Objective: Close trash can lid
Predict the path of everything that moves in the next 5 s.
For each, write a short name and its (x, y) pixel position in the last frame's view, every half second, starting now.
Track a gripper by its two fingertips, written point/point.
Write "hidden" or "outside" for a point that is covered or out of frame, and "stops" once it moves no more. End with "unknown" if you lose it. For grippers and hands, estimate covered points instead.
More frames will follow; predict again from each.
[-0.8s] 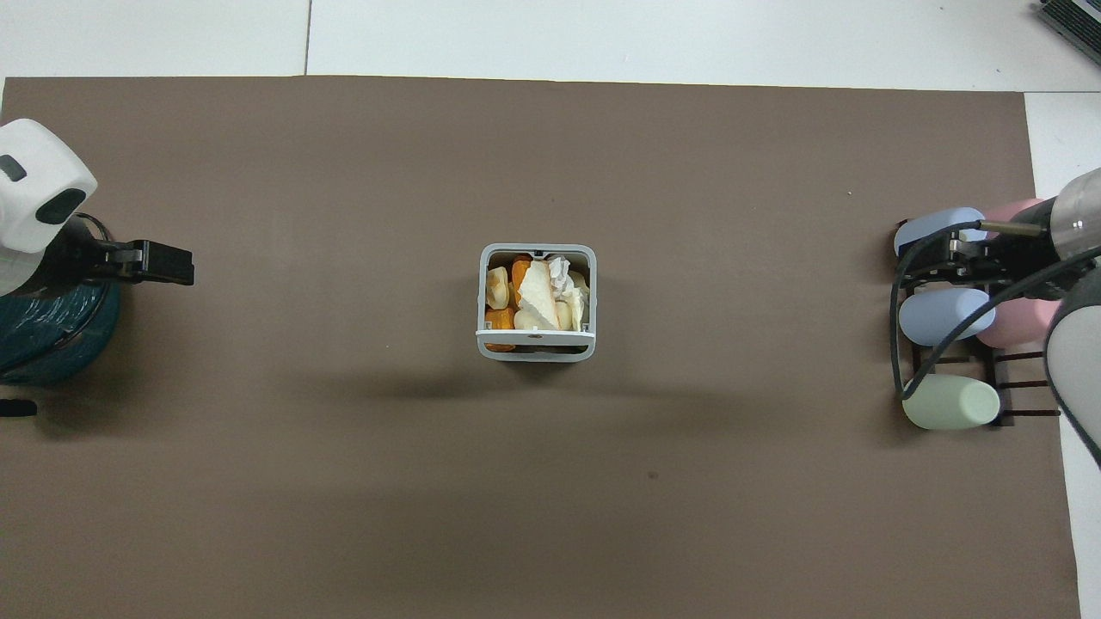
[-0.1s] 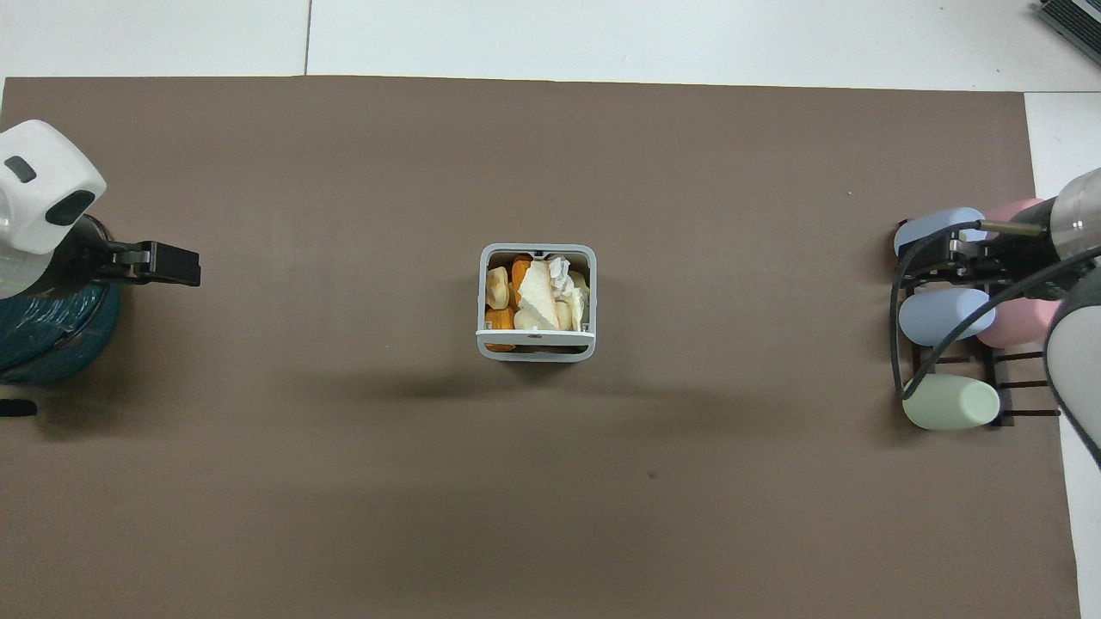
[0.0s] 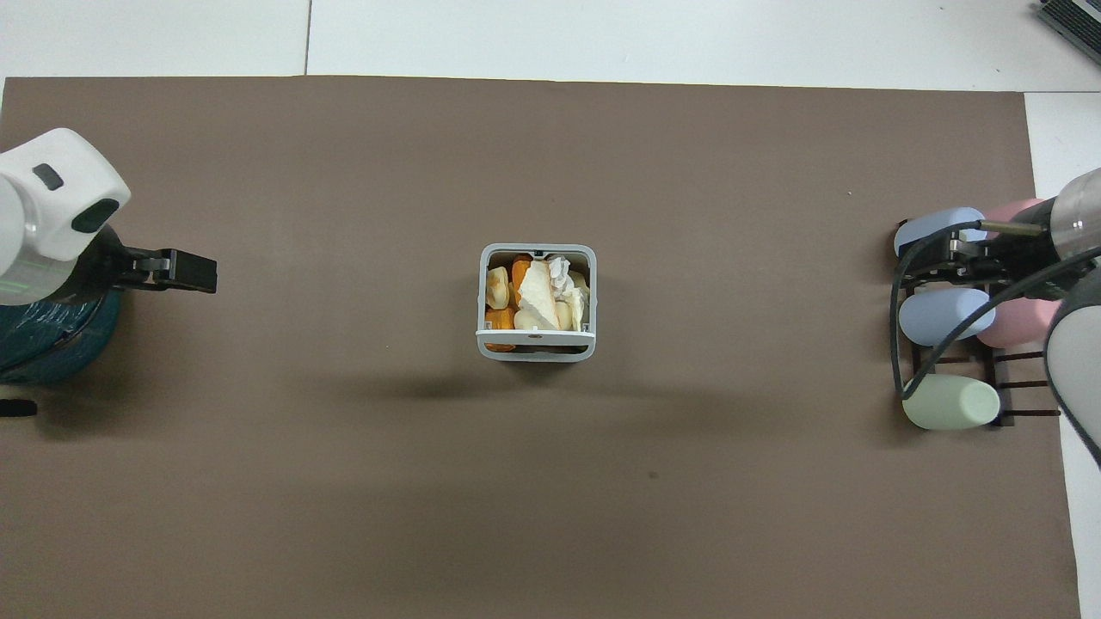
white trash can lid: (537, 339) (537, 339) (537, 339) (537, 339) (537, 324) (537, 310) stops
left gripper: (217, 270)/(217, 280) (343, 339)/(343, 348) (436, 380)/(436, 389) (495, 386)/(496, 395) (537, 323)/(541, 332) (540, 282)/(544, 291) (539, 253)/(542, 262) (538, 243)/(541, 252) (537, 239)/(541, 248) (556, 247)/(560, 255) (585, 263)/(588, 270)

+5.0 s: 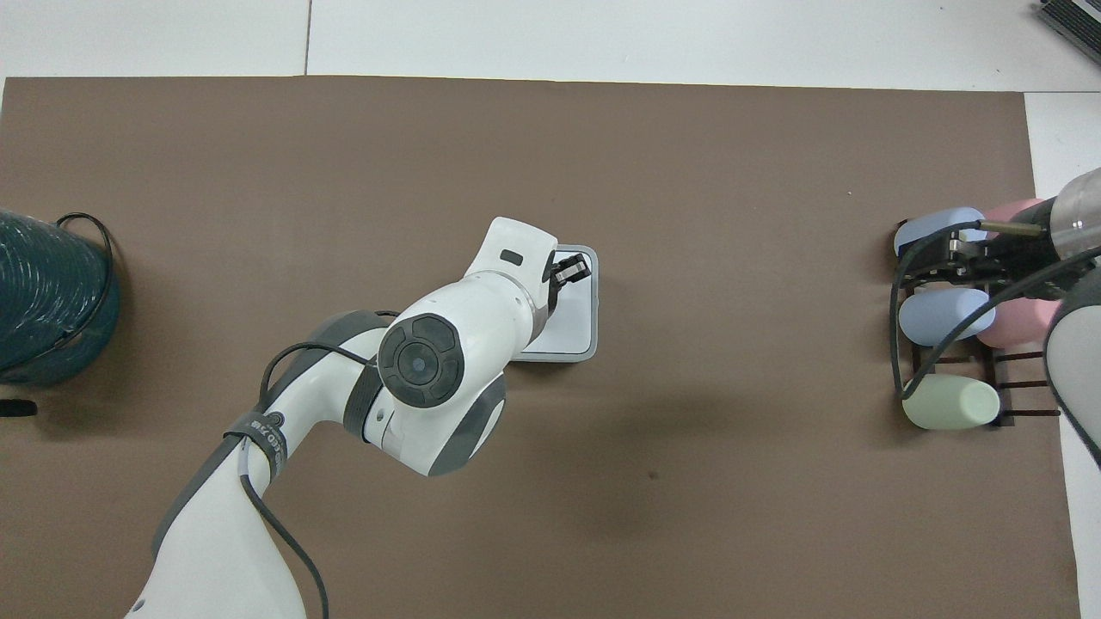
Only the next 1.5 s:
left gripper: (585, 263)/(588, 270) (559, 271)/(562, 280) (463, 289)/(465, 298) (263, 313)/(262, 323)

